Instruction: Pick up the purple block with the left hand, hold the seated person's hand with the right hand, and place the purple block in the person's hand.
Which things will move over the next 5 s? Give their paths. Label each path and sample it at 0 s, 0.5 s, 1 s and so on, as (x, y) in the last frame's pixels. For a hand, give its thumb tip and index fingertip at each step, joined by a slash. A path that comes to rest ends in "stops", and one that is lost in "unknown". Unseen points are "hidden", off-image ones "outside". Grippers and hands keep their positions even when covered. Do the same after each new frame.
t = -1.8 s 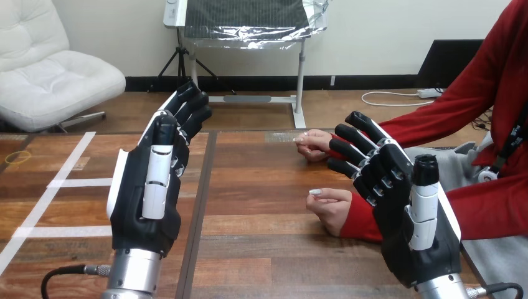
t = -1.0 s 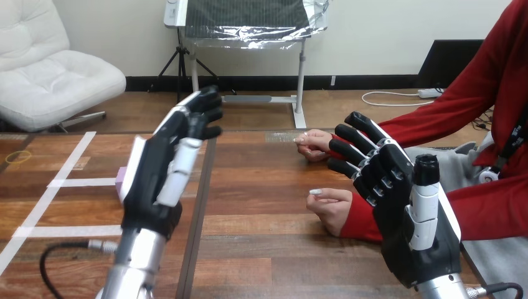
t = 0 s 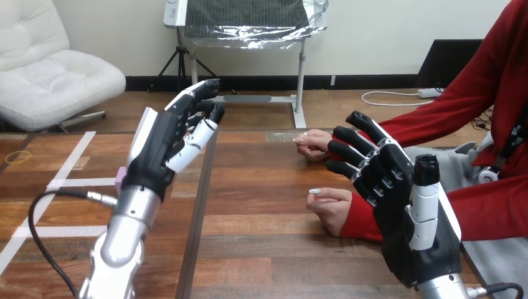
left robot hand: (219, 106)/(218, 83) (222, 108)/(213, 84) (225, 113)/(212, 90) (226, 119)/(210, 96) (222, 124)/(204, 101) (217, 130)/(199, 106) (210, 136)/(191, 113) (201, 143)/(181, 120) (190, 146)/(170, 125) (187, 149)/(165, 127) (183, 151)/(160, 128)

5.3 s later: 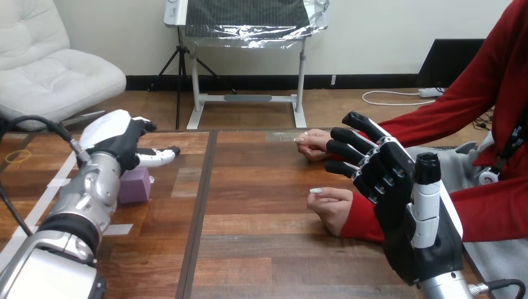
left robot hand: (179, 151)/(156, 128) (172, 154)/(146, 131) (171, 155)/(146, 133) (172, 158)/(147, 135) (173, 165)/(147, 142) (175, 170)/(149, 146) (173, 178)/(150, 152) (169, 188)/(148, 157) (163, 196)/(146, 162) (156, 202)/(144, 164) (151, 204)/(143, 166)

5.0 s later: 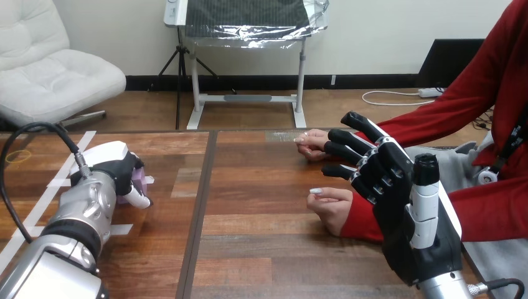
purple block: (130, 186) (129, 186) (128, 187) (128, 188) (134, 193) (143, 197) stops
left robot hand: (151, 204)/(143, 166) (150, 204)/(142, 166) (148, 204)/(140, 167) (147, 199)/(139, 168) (154, 187)/(144, 169) (159, 182)/(152, 171) (163, 176)/(157, 168) (167, 169)/(160, 158) (172, 164)/(163, 146) (175, 159)/(155, 129) (175, 166)/(156, 132)

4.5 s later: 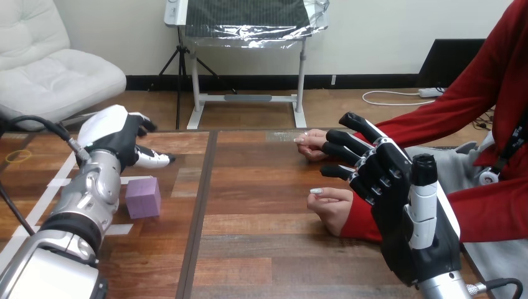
left robot hand: (175, 159)/(155, 129) (175, 166)/(156, 132) (175, 173)/(157, 135) (176, 181)/(158, 141) (177, 197)/(161, 158) (174, 204)/(156, 166) (168, 208)/(151, 168) (162, 212)/(147, 170) (156, 216)/(146, 172) (150, 219)/(146, 174) (147, 222)/(145, 175)

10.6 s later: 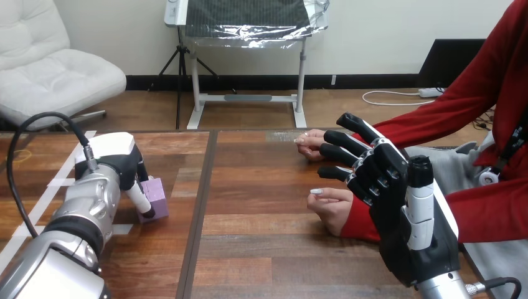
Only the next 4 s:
purple block: (151, 199) (153, 195) (153, 192) (154, 192) (163, 178) (172, 162) (187, 145) (194, 139) (193, 141)
left robot hand: (152, 215)/(146, 180) (153, 210)/(147, 176) (153, 207)/(147, 173) (155, 208)/(148, 173) (165, 195)/(155, 160) (177, 180)/(165, 146) (193, 162)/(177, 129) (201, 155)/(183, 122) (200, 159)/(181, 125)
right robot hand: (419, 159)/(337, 119) (419, 159)/(338, 119) (419, 159)/(338, 119) (419, 159)/(338, 119) (406, 162)/(338, 124) (394, 166)/(340, 130) (382, 174)/(346, 136) (372, 173)/(349, 137) (372, 165)/(359, 123)

